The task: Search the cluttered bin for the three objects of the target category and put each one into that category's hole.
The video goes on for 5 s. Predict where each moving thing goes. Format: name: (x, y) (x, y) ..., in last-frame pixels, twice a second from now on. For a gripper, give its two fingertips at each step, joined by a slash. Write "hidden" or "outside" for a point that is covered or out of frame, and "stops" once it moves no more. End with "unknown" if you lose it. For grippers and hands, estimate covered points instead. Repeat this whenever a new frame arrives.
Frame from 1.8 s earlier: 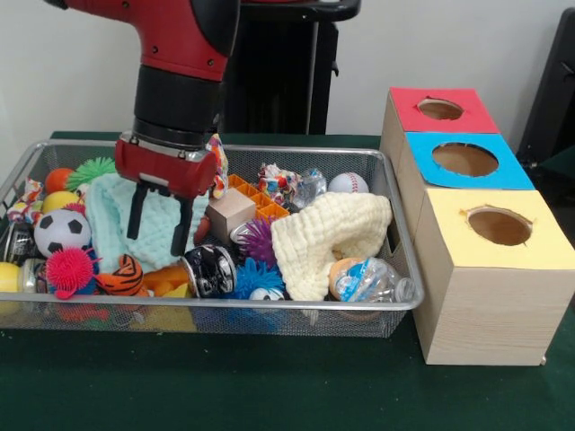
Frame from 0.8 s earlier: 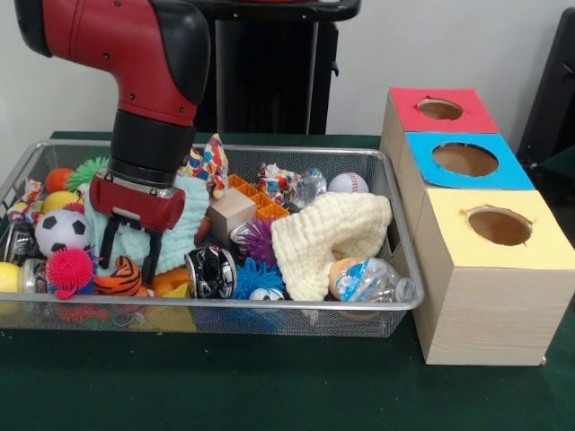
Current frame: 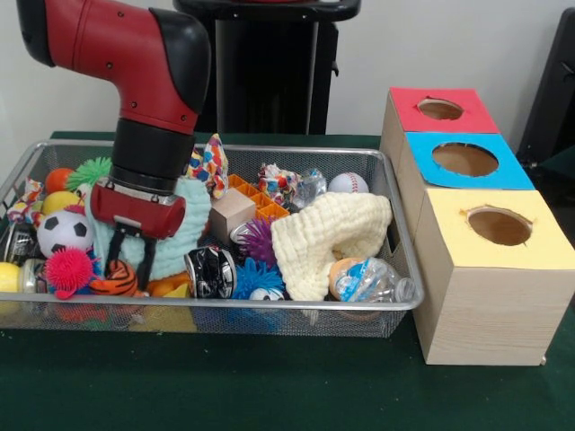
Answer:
orange striped tiger plush toy: (117, 279) (120, 279) (128, 278) (126, 279) (125, 281) (123, 283) (118, 283) (108, 277) (116, 250) (151, 225) (169, 251)
gripper: (134, 288)/(106, 279) (127, 285)/(127, 285) (136, 287)/(107, 279) (138, 288)/(106, 279) (136, 298)/(103, 289) (130, 305)/(103, 298) (117, 302)/(117, 302) (112, 282)/(112, 282) (118, 232)/(118, 232) (137, 204)/(137, 204) (141, 188)/(141, 188)

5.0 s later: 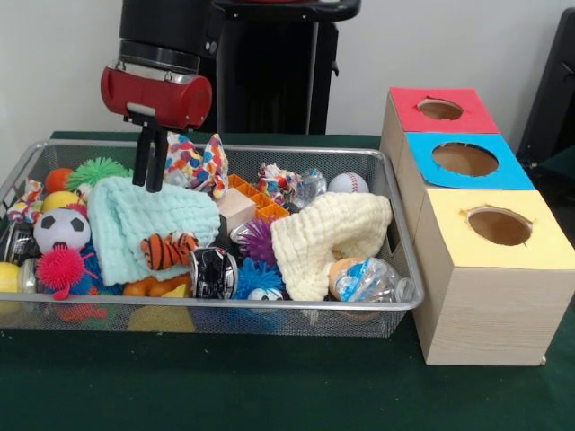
orange striped tiger plush toy: (169, 251) (171, 257) (171, 257) (171, 257) (171, 257) (171, 257) (161, 260) (172, 251) (170, 252) (170, 252) (162, 275)
gripper: (141, 188)/(141, 188) (146, 183)/(138, 180) (161, 190)/(128, 181) (191, 218)/(160, 210) (224, 241)/(193, 233) (214, 245)/(184, 237) (182, 239)/(154, 230) (176, 243)/(149, 233) (175, 245)/(148, 235) (176, 244)/(149, 234) (170, 240)/(142, 230)

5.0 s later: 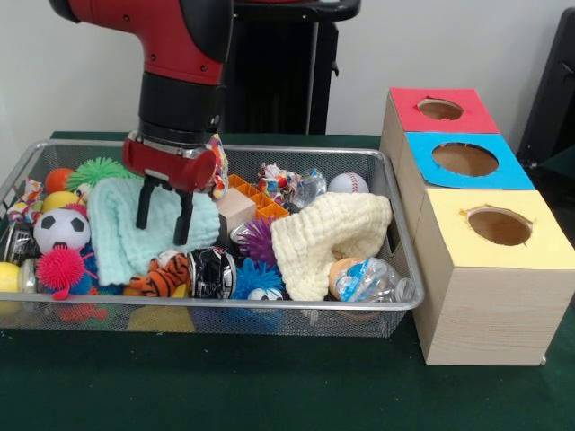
gripper: (170, 240)/(142, 230) (163, 236)/(135, 226) (157, 236)/(129, 226) (154, 241)/(126, 232) (152, 252)/(123, 243) (154, 264)/(125, 254) (164, 280)/(135, 271) (171, 289)/(143, 281) (173, 290)/(144, 281) (164, 288)/(164, 288) (164, 285)/(164, 285)

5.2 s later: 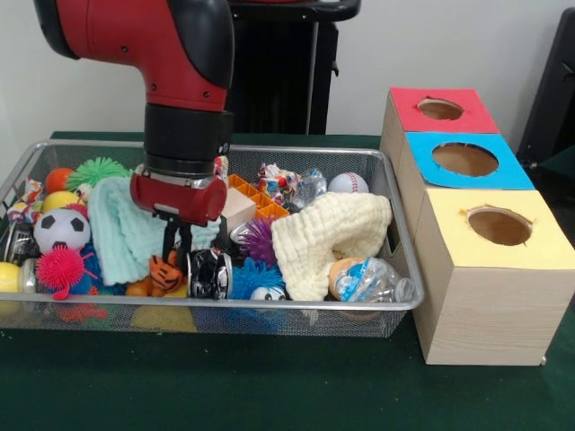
orange striped tiger plush toy: (167, 272) (231, 218) (295, 167) (356, 132) (402, 110) (422, 96) (431, 86) (435, 82) (435, 78) (438, 74) (437, 83)
gripper: (169, 274)/(169, 274) (229, 224)/(229, 224) (287, 168)/(287, 168) (352, 133)/(352, 133) (396, 113)/(396, 113) (416, 98)/(416, 98) (428, 88)/(428, 88) (428, 87)/(428, 87) (428, 80)/(428, 80) (431, 74)/(431, 74) (434, 84)/(434, 84)

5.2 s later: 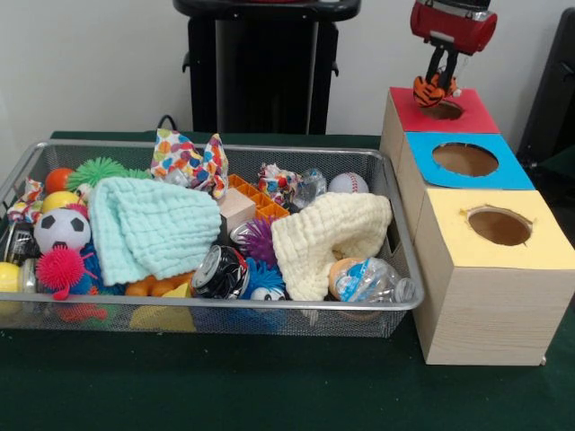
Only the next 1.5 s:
orange striped tiger plush toy: (435, 90) (427, 96) (436, 99) (437, 106)
gripper: (426, 92)/(426, 92) (427, 104)/(402, 94) stops

